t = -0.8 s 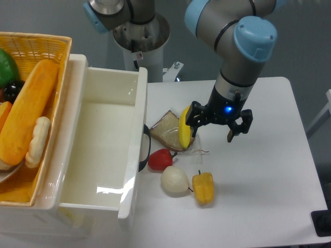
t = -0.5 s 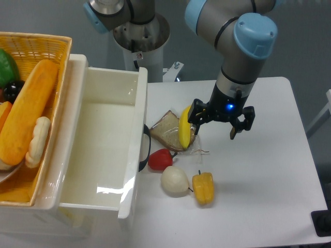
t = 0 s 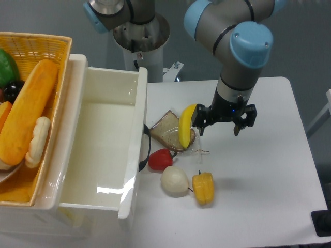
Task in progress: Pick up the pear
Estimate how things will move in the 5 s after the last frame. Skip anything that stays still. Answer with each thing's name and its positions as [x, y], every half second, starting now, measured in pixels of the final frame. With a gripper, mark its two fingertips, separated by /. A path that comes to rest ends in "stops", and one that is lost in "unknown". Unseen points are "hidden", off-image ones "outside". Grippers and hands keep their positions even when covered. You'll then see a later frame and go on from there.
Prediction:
gripper: [235, 132]/[202, 131] [228, 137]/[202, 147] [213, 150]/[190, 165] [201, 154]/[179, 170] [196, 158]/[175, 176] [190, 161]/[169, 179] [187, 165]/[165, 183] [186, 166]/[165, 183] [185, 165]/[164, 182] [183, 166]/[162, 183] [182, 167]/[161, 184]

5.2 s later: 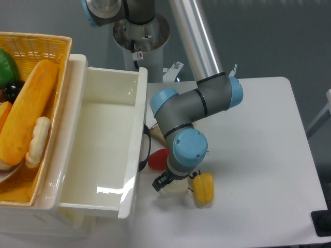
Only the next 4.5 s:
pale white pear: [175, 180] [176, 181] [176, 181] [178, 181] [179, 181] [184, 176] [191, 163] [196, 148] [199, 141] [201, 135]
gripper: [183, 167]/[162, 184] [184, 170]/[163, 187] [185, 169]/[165, 187] [182, 172]/[168, 184] [183, 175]/[171, 184] [189, 171]/[174, 178] [198, 160]/[181, 163] [204, 146]/[187, 146] [207, 139]/[190, 138] [209, 135]/[192, 134]

